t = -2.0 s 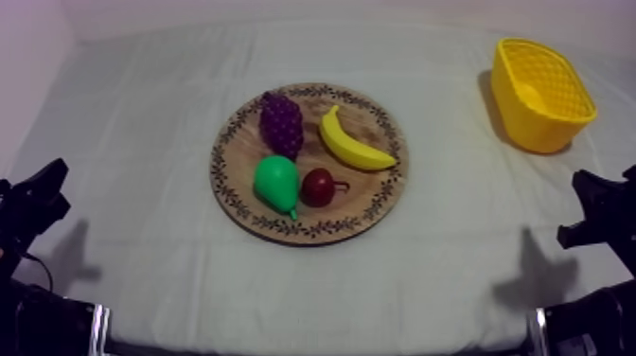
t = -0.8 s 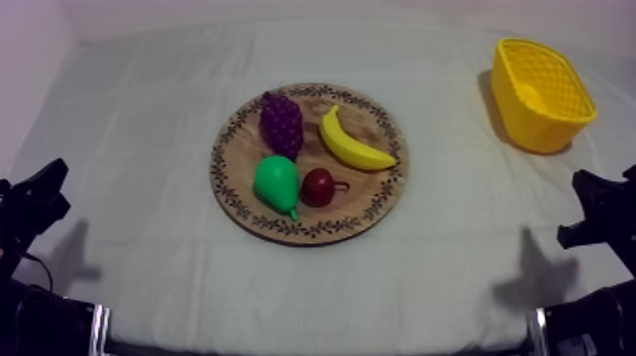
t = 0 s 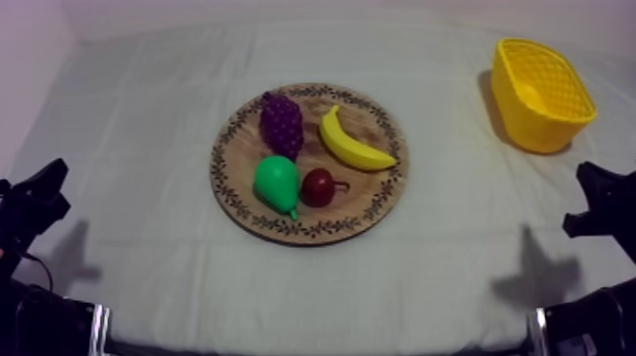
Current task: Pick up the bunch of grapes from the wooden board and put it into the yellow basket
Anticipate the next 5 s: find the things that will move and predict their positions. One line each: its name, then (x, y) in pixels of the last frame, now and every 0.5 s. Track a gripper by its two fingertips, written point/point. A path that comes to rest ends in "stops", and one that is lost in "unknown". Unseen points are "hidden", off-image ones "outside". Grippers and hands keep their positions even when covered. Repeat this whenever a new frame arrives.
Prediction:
robot's right gripper: (587, 177)/(588, 177) (605, 122)/(606, 121) (567, 55)/(568, 55) (494, 13)/(494, 12) outside (330, 4)/(331, 3) (302, 35)/(303, 35) (286, 39)/(305, 32) (259, 57)/(323, 36) (260, 88)/(319, 69) (263, 117)/(314, 98)

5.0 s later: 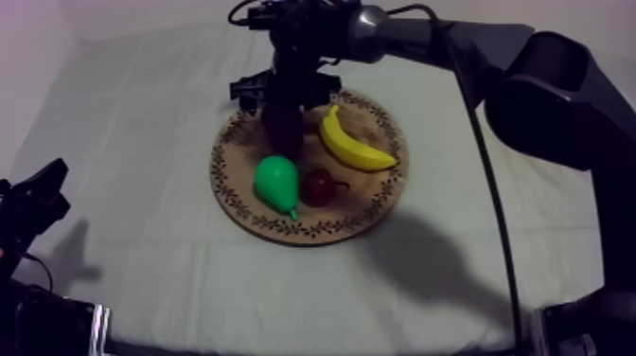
purple bunch of grapes: (282, 125) (283, 125) (304, 84) (349, 39) (445, 0) (536, 9) (566, 52) (558, 82) (542, 95) stops
robot's right gripper: (263, 117)/(314, 98) (269, 127)/(307, 111) (281, 100)/(320, 86) (325, 35)/(366, 22) outside outside (555, 49)/(591, 52) (551, 74)/(587, 77) (542, 54)/(591, 58) (566, 17)/(612, 25) (569, 18)/(613, 17)

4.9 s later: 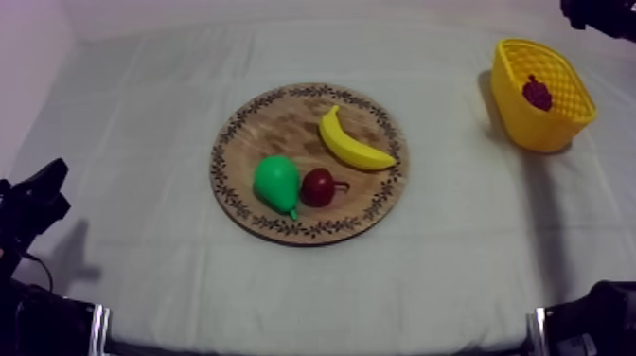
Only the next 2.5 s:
robot's right gripper: (568, 13)/(612, 15) (576, 57)/(619, 42) (571, 123)/(614, 102) (568, 175)/(596, 155) (582, 186)/(584, 185) (583, 186)/(584, 186)

